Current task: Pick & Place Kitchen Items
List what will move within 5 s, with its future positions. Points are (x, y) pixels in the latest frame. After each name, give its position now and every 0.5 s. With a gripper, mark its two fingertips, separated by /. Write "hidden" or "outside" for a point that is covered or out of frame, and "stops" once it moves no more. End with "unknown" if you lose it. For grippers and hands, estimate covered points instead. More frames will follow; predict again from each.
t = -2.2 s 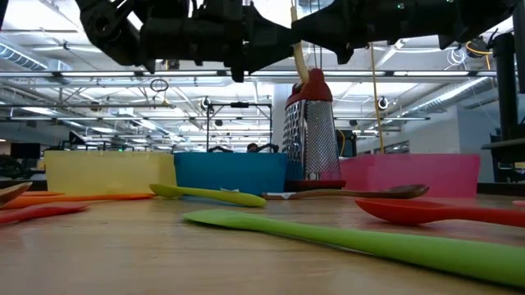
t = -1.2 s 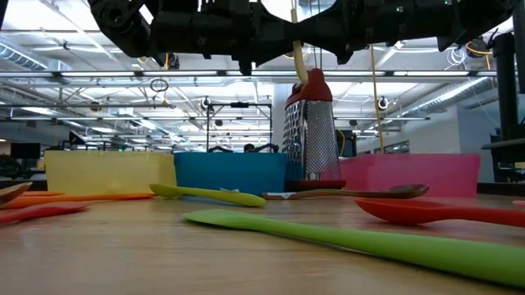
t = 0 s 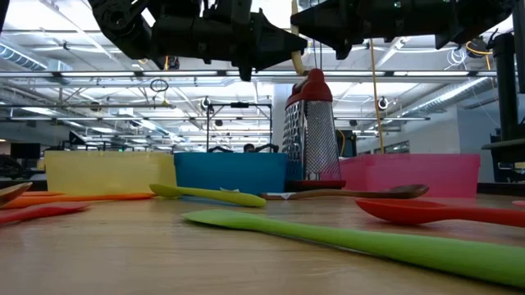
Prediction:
pale wooden spatula: (296, 37) (280, 65) (224, 79) (171, 106) hidden hidden hidden hidden hidden hidden hidden
robot's left gripper: (300, 49)/(302, 44) (284, 82)/(287, 78) (216, 95)/(220, 94) (144, 129)/(148, 130) (100, 170)/(105, 172) (102, 179)/(107, 181) (101, 180)/(107, 181) (106, 179)/(113, 180) (107, 178)/(112, 180) (108, 177)/(112, 179) (116, 172)/(124, 177)
robot's right gripper: (288, 27)/(288, 33) (293, 72)/(297, 77) (299, 83)/(301, 88) (299, 85)/(302, 89) (299, 84)/(301, 89) (299, 84)/(301, 89) (299, 84)/(301, 89) (299, 84)/(301, 89) (301, 88)/(303, 93) (302, 90)/(303, 96) (304, 95)/(305, 101)

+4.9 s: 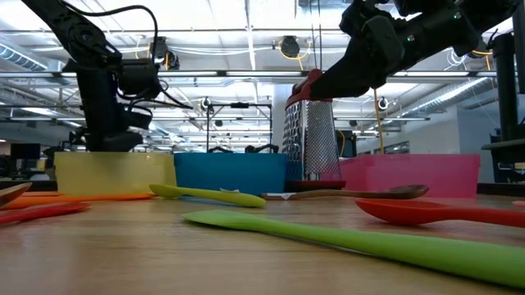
dark wooden spoon: (349, 193) (349, 193) (349, 193) (349, 193) (349, 193) (349, 193) (349, 193) (354, 184) (349, 138) (313, 96) (281, 85)
robot's left gripper: (113, 173)/(121, 178) (146, 151)/(151, 153) (179, 129)/(183, 128) (200, 106)/(202, 103) (201, 101)/(202, 98) (210, 92)/(211, 88) stops
robot's right gripper: (304, 95)/(305, 101) (304, 95)/(305, 101) (304, 94)/(306, 102) (315, 116)/(316, 121) (325, 142)/(325, 145) (312, 188)/(312, 185) (316, 209)/(316, 206) (311, 195)/(311, 195) (309, 133)/(308, 135) (276, 83)/(277, 85) (258, 72)/(261, 75)

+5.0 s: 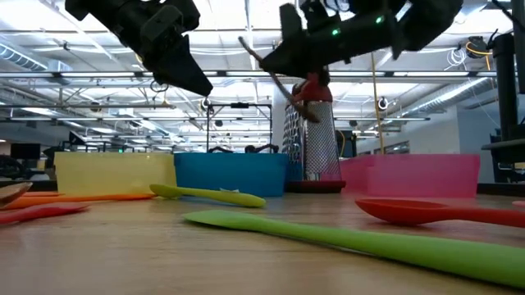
yellow-green silicone spoon: (208, 194) (208, 194) (208, 194) (208, 194) (208, 194) (208, 194) (208, 194) (208, 194) (208, 194) (207, 195) (203, 175)
blue plastic bin: (231, 174) (242, 174) (252, 174) (261, 174) (265, 173) (262, 174) (254, 174) stops
metal grater with red handle: (313, 134) (316, 134) (319, 134) stops
robot's left gripper: (209, 92)/(211, 89) (209, 92)/(211, 88) (208, 93)/(209, 90) (209, 93)/(210, 89) (209, 93)/(210, 89) (209, 93)/(210, 89) (198, 105)/(195, 101) (192, 102)/(185, 97) (211, 131)/(199, 128) (206, 194)/(195, 199) (198, 198)/(196, 198)
robot's right gripper: (258, 72)/(261, 75) (234, 102)/(237, 104) (240, 143)/(243, 144) (245, 171)/(249, 172) (248, 180)/(252, 181) (239, 171)/(246, 173) (226, 152)/(232, 154) (233, 118)/(237, 119) (251, 99)/(251, 101) (271, 128)/(270, 131) (280, 143)/(279, 144)

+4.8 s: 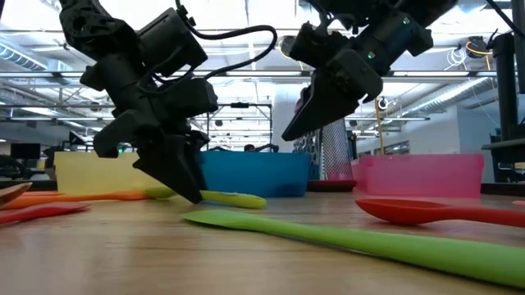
yellow-green silicone spoon: (206, 196) (200, 143) (196, 104) (204, 110) (208, 105) (208, 103) (208, 101) (227, 111) (246, 126) (249, 140) hidden
robot's left gripper: (201, 197)/(193, 200) (195, 179)/(191, 178) (200, 94)/(197, 93) (206, 113)/(204, 114) (215, 101)/(214, 101) (218, 103)/(217, 103) (222, 99)/(220, 99) (224, 96)/(222, 95) (224, 98)/(222, 98) (229, 91)/(228, 90) (231, 87)/(230, 87)
robot's right gripper: (280, 142)/(278, 143) (274, 136)/(273, 138) (298, 159)/(296, 159) (260, 117)/(263, 115) (243, 99)/(245, 98) (240, 95)/(243, 93) (241, 94)/(242, 94) (243, 99)/(244, 99) (266, 115)/(269, 113) (259, 135)/(263, 136) (256, 161)/(260, 162)

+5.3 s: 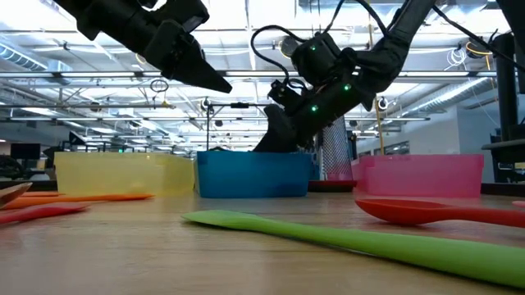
light brown wooden spoon: (10, 193) (10, 193) (10, 193) (10, 193) (10, 193) (10, 193) (10, 193) (15, 186) (37, 151) (78, 125) (148, 123)
robot's left gripper: (230, 89)/(229, 88) (204, 115)/(201, 114) (143, 123)/(133, 118) (50, 137)/(39, 127) outside outside outside outside outside (83, 118)/(82, 118) (182, 111)/(180, 112)
robot's right gripper: (249, 159)/(254, 160) (243, 151)/(249, 150) (237, 130)/(240, 130) (236, 125)/(239, 125) (236, 126)/(239, 125) (237, 128)/(239, 126) (237, 128)/(239, 126) (237, 128)/(239, 126) (237, 128)/(239, 126) (252, 131)/(252, 129) (299, 133)/(298, 136)

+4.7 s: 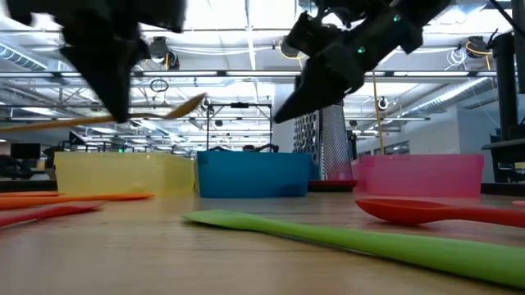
light brown wooden spoon: (105, 119) (177, 126) (234, 131) hidden hidden hidden hidden hidden hidden hidden hidden
blue plastic bin: (253, 175) (253, 175) (253, 174) (253, 173) (253, 174) (253, 175) (253, 175) (253, 175) (251, 175) (244, 175) (238, 175)
robot's left gripper: (122, 120)/(121, 120) (200, 116)/(200, 116) (238, 142)/(237, 143) (240, 175)/(237, 176) (244, 164)/(235, 168) (238, 99)/(236, 101) (210, 76)/(209, 76) (225, 105)/(225, 105) (215, 148)/(215, 148) (200, 154)/(200, 154) (202, 102)/(202, 103)
robot's right gripper: (271, 125)/(270, 126) (316, 148)/(314, 151) (310, 147)/(310, 154) (317, 149)/(319, 163) (308, 147)/(315, 156) (312, 161)/(322, 164) (309, 159)/(309, 159) (286, 137)/(286, 137) (283, 131)/(283, 131) (282, 128)/(282, 128) (267, 124)/(267, 124)

